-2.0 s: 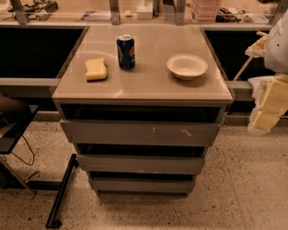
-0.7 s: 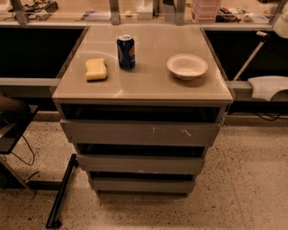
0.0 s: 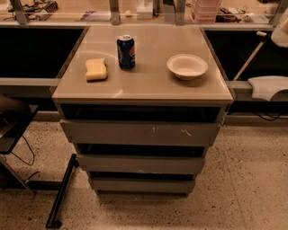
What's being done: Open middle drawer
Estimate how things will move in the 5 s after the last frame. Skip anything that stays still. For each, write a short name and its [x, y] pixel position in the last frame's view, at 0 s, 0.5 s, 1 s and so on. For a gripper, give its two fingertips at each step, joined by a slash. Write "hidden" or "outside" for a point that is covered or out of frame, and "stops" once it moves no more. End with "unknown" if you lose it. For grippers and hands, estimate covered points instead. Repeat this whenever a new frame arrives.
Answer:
robot gripper: [275, 43]/[286, 0] outside outside outside outside outside [253, 166]/[286, 103] [237, 171]/[273, 106] [189, 188]/[228, 115] [142, 204]/[183, 124] [130, 209]/[171, 130]

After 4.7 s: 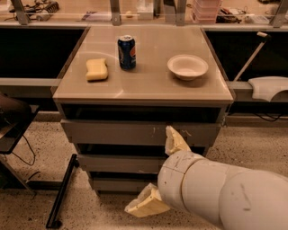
robot gripper: [126, 210]/[168, 127] [132, 208]/[173, 131] [146, 206]/[187, 137] [164, 203]/[205, 144] [182, 200]/[223, 151] [171, 194]/[207, 148] [164, 193]/[192, 149] [160, 193]/[185, 152] [160, 187]/[184, 150] [159, 181]/[184, 148] [158, 177]/[184, 145]

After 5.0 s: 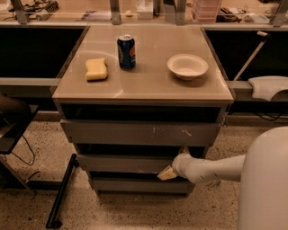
grey drawer: [141, 158] [141, 158] [141, 158] [141, 158] [141, 159] [141, 159] [141, 161] [140, 163] [140, 164] stops
robot gripper: [158, 177]/[184, 145] [160, 176]/[184, 145] [161, 176]/[183, 145] [161, 174]/[181, 146] [162, 172]/[178, 147] [163, 172]/[177, 148] [163, 175]/[177, 151] [163, 178]/[176, 153] [163, 180]/[176, 155] [163, 182]/[176, 157] [163, 184]/[176, 159]

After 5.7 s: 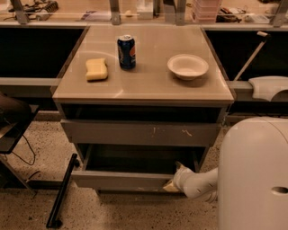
grey drawer: [140, 168] [140, 170] [140, 171] [140, 172] [140, 174] [140, 176] [140, 177] [140, 178] [140, 179] [140, 180] [140, 181]
robot gripper: [164, 188]/[177, 162] [163, 192]/[177, 166] [163, 194]/[177, 167] [164, 197]/[178, 170] [164, 200]/[178, 172] [164, 204]/[179, 175] [164, 207]/[179, 178] [164, 209]/[179, 179] [164, 211]/[179, 181] [164, 214]/[179, 183] [165, 217]/[180, 186]

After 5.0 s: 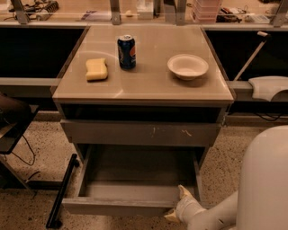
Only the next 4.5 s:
grey drawer: [140, 181] [140, 183] [140, 184] [140, 186] [140, 187] [140, 189] [140, 191] stops
robot gripper: [165, 217]/[180, 186] [165, 220]/[180, 189] [165, 222]/[180, 190] [165, 225]/[181, 193] [165, 228]/[181, 196] [166, 228]/[181, 199] [166, 228]/[182, 203] [166, 228]/[183, 204] [165, 228]/[187, 201] [165, 228]/[191, 199]

